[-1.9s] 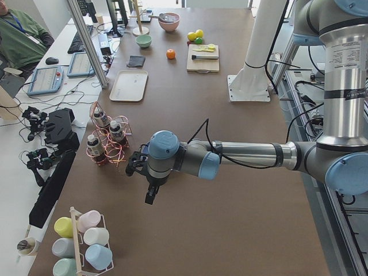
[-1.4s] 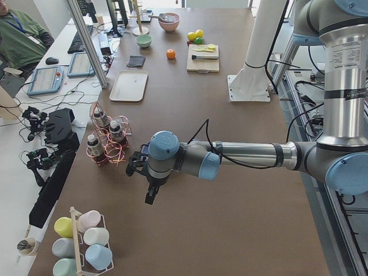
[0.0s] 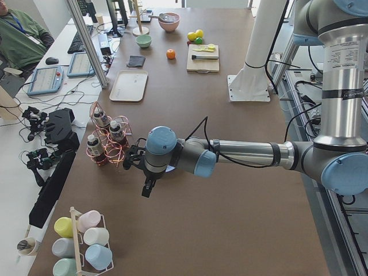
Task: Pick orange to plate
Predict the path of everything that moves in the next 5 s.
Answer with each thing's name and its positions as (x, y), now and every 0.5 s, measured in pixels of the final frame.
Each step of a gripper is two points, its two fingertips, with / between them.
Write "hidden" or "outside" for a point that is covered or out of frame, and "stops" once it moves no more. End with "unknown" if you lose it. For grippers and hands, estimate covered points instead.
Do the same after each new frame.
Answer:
blue plate: (163, 154) (163, 154) (163, 154) (163, 154) (163, 154) (163, 153) (162, 149) (159, 135) (156, 116) (161, 96) (167, 91)
robot's left gripper: (146, 193)/(154, 173) (144, 193)/(153, 174) (150, 180)/(156, 163) (153, 175)/(157, 159) (156, 177)/(159, 161) (159, 176)/(162, 162) (160, 170)/(161, 168) (156, 157)/(157, 156) (153, 134)/(153, 133) (165, 109)/(165, 108) (178, 92)/(177, 91)
robot's right gripper: (176, 4)/outside (176, 4)/outside (176, 4)/outside (176, 4)/outside (176, 4)/outside (175, 4)/outside (175, 4)/outside (175, 4)/outside (172, 9)/(171, 4) (167, 18)/(167, 14) (165, 26)/(165, 21)

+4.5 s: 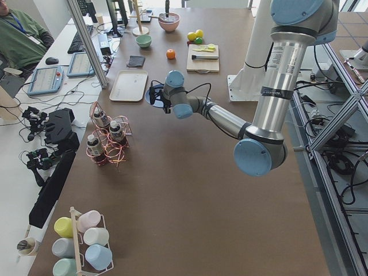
blue plate: (161, 96) (167, 91) (173, 86) (179, 81) (177, 83) stops
robot's left gripper: (164, 110)/(164, 109) (177, 92)/(177, 92) (187, 91)/(187, 90) (183, 91)/(183, 91) (179, 93)/(178, 92) (178, 96)/(176, 86) (175, 96)/(173, 84) (172, 96)/(171, 85) stops
robot's right gripper: (167, 18)/(167, 13) (165, 26)/(165, 21) (165, 30)/(165, 24) (165, 31)/(165, 25) (166, 32)/(166, 27) (163, 39)/(163, 34) (162, 48)/(163, 43) (166, 54)/(166, 48) (168, 55)/(168, 49) (169, 57)/(169, 50) (169, 57)/(169, 52)

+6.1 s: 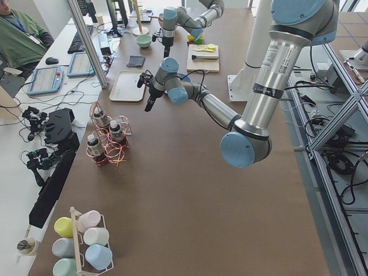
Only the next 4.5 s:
orange: hidden (173, 72) (173, 76) (174, 80) (174, 83) stops
robot's left gripper: (146, 112)/(151, 100) (146, 126)/(151, 113) (142, 135)/(148, 122) (142, 138)/(148, 124) (142, 145)/(148, 131) (141, 171)/(150, 155) (145, 187)/(154, 169) (150, 200)/(159, 181) (152, 206)/(160, 185) (152, 206)/(160, 185)
robot's right gripper: (165, 65)/(166, 60) (170, 76)/(170, 70) (173, 84)/(173, 78) (174, 86)/(174, 79) (167, 76)/(168, 69) (162, 44)/(162, 38) (164, 15)/(163, 9) (173, 6)/(172, 0) (178, 5)/outside (179, 5)/outside

